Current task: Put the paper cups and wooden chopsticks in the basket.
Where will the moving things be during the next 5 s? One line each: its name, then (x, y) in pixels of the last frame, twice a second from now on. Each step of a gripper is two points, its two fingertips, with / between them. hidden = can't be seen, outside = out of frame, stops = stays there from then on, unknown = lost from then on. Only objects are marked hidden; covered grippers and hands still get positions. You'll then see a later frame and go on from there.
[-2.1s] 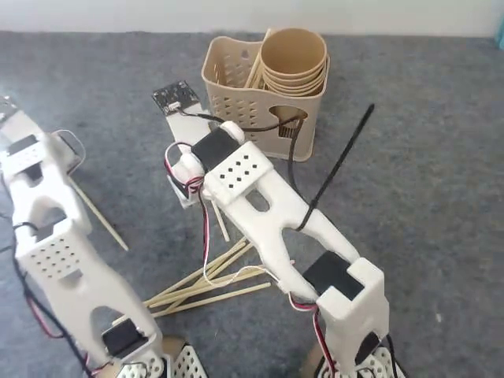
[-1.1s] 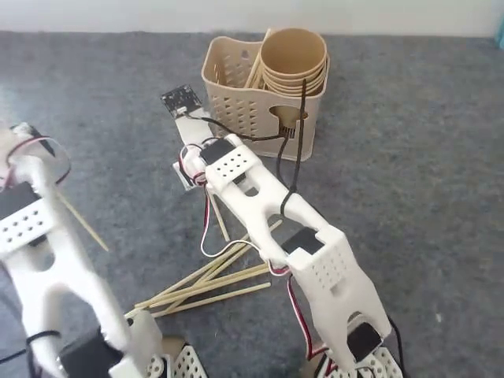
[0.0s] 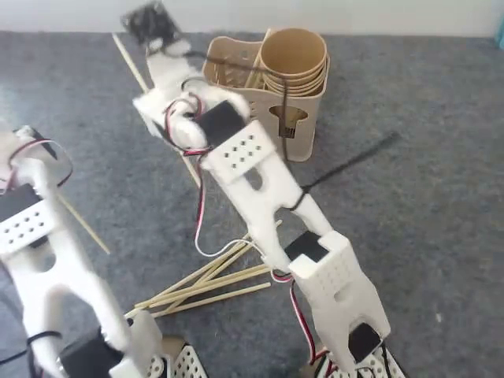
wooden chopstick: (157, 112) (209, 67) (241, 61) (250, 40) (253, 52) (255, 66) (255, 73) stops
wooden chopstick: (65, 202) (64, 200) (45, 142) (20, 86) (6, 79) hidden hidden hidden hidden hidden (230, 47)
left gripper: (38, 175)/(43, 171) (36, 172)/(42, 168) (1, 82)/(7, 77) (4, 62)/(12, 57) (0, 80)/(4, 75) (0, 88)/(3, 83) (33, 72)/(39, 67) (115, 27)/(122, 25) (176, 0)/(184, 0) (206, 0)/(214, 0) (219, 0)/(249, 0)
right gripper: (152, 109)/(159, 105) (197, 43)/(206, 40) (228, 27)/(237, 25) (237, 0)/(247, 0) (235, 0)/(254, 0) (245, 0)/(275, 0) (288, 22)/(315, 21) (357, 76)/(374, 74) (393, 136)/(403, 133) (378, 205)/(387, 202) (374, 209)/(383, 206)

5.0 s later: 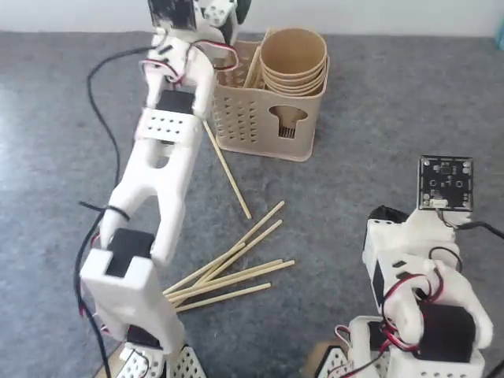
wooden chopstick: (230, 47) (242, 78) (247, 77) stops
wooden chopstick: (225, 165) (225, 165) (225, 165) (225, 165) (225, 165) (225, 166) (225, 174) (230, 200) (216, 151) (218, 86) (236, 24)
wooden chopstick: (235, 246) (235, 246) (235, 246) (235, 246) (235, 246) (235, 246) (235, 249) (234, 259) stops
left gripper: (219, 0)/(249, 0) (149, 0)/(197, 0) (98, 58)/(146, 53) (66, 155)/(101, 141) (42, 233)/(65, 212) (46, 236)/(67, 215) (45, 236)/(66, 214) (43, 234)/(63, 212) (43, 233)/(63, 211) (46, 230)/(70, 210) (46, 227)/(70, 208)
right gripper: (374, 209)/(383, 206) (353, 207)/(363, 203) (314, 200)/(327, 194) (272, 193)/(288, 185) (237, 188)/(255, 178) (229, 192)/(244, 185) (231, 197)/(238, 194) (237, 221)/(244, 217) (241, 196)/(249, 192) (227, 135)/(236, 131) (234, 53)/(243, 50)

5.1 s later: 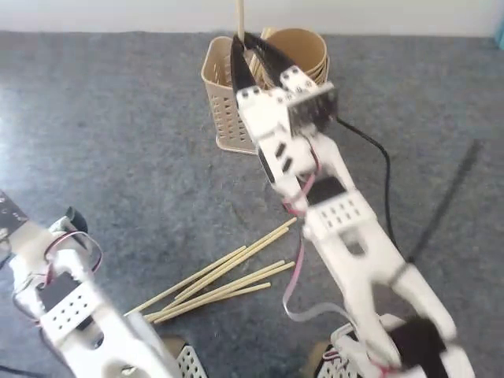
wooden chopstick: (240, 12) (232, 19) (220, 55) (250, 77) stops
wooden chopstick: (227, 269) (227, 269) (227, 269) (227, 269) (227, 269) (227, 269) (227, 269) (226, 264) (224, 259) stops
wooden chopstick: (214, 292) (214, 292) (214, 292) (214, 292) (214, 292) (214, 292) (214, 292) (209, 277) (202, 255) stops
wooden chopstick: (224, 293) (224, 293) (224, 293) (224, 293) (224, 293) (224, 293) (224, 293) (219, 281) (209, 272) (209, 276) (209, 279)
left gripper: (46, 227)/(70, 207) (46, 227)/(70, 207) (47, 228)/(72, 209) (94, 235)/(123, 223) (153, 244)/(181, 252) (181, 257)/(203, 276) (202, 270)/(217, 299) (202, 264)/(212, 280) (202, 258)/(207, 268) (203, 249)/(217, 273) (208, 247)/(222, 272)
right gripper: (236, 36)/(245, 34) (230, 11)/(241, 8) (240, 15)/(251, 14) (310, 120)/(320, 117) (375, 202)/(383, 200) (388, 229)/(395, 228) (388, 243)/(395, 243) stops

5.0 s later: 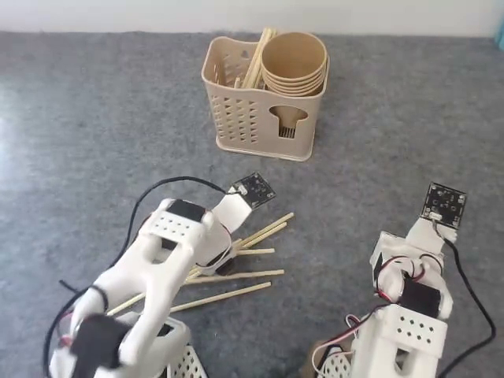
wooden chopstick: (232, 250) (226, 236) (219, 222) (208, 174) (188, 96) (200, 44) (228, 22) (232, 31) hidden hidden hidden
wooden chopstick: (224, 259) (221, 244) (217, 228) (211, 181) (188, 104) hidden hidden hidden (221, 111) stops
wooden chopstick: (202, 255) (205, 242) (208, 229) (203, 178) (186, 104) (195, 161) (220, 275) stops
left gripper: (208, 247)/(222, 272) (208, 236)/(218, 253) (208, 224)/(215, 233) (201, 182)/(208, 187) (183, 108)/(194, 110) (196, 43)/(209, 44) (227, 0)/(240, 0) (232, 0)/(248, 0) (225, 0)/(248, 0) (224, 22)/(261, 23) (223, 54)/(262, 54)

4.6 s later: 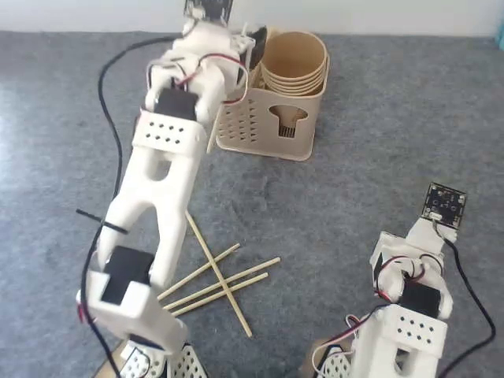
wooden chopstick: (254, 77) (253, 77) (241, 82) (243, 84) (247, 85) stops
wooden chopstick: (251, 77) (250, 77) (238, 80) (240, 82) (245, 83) stops
wooden chopstick: (252, 77) (251, 77) (240, 81) (241, 83) (246, 84) stops
wooden chopstick: (220, 111) (221, 111) (193, 130) (187, 148) (187, 162) (187, 162) (187, 162) (187, 162) (186, 163) (186, 167) (166, 98)
stack of brown paper cups: (293, 76) (291, 76) (278, 82) (281, 85) (286, 87) stops
left gripper: (224, 28)/(265, 28) (222, 61)/(262, 61) (218, 73)/(254, 76) (198, 58)/(236, 57) (165, 47)/(206, 42) (113, 79)/(153, 73) (147, 127)/(181, 124) (170, 157)/(197, 157) (180, 162)/(194, 162) (184, 159)/(190, 159) (164, 108)/(171, 108)

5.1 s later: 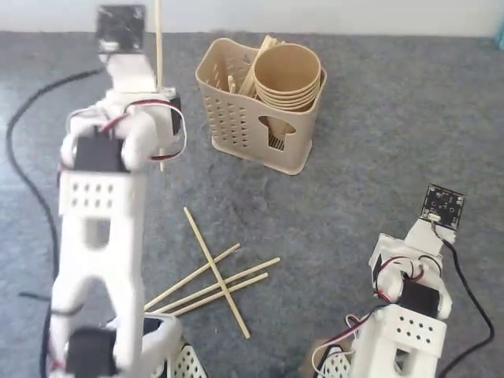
wooden chopstick: (160, 75) (194, 39) (216, 20) (201, 156) (175, 234) (171, 243) (171, 243) (170, 244) (160, 233) (147, 241) (143, 244)
wooden chopstick: (217, 273) (217, 273) (217, 273) (217, 273) (218, 271) (218, 271) (217, 272) (193, 281) (147, 246) (159, 215) (175, 202)
left gripper: (157, 91)/(165, 91) (191, 42)/(199, 42) (212, 18)/(221, 19) (211, 35)/(250, 39) (169, 61)/(215, 67) (158, 168)/(196, 173) (172, 215)/(200, 222) (180, 221)/(190, 225) (176, 197)/(182, 200) (168, 141)/(175, 143) (172, 104)/(179, 105)

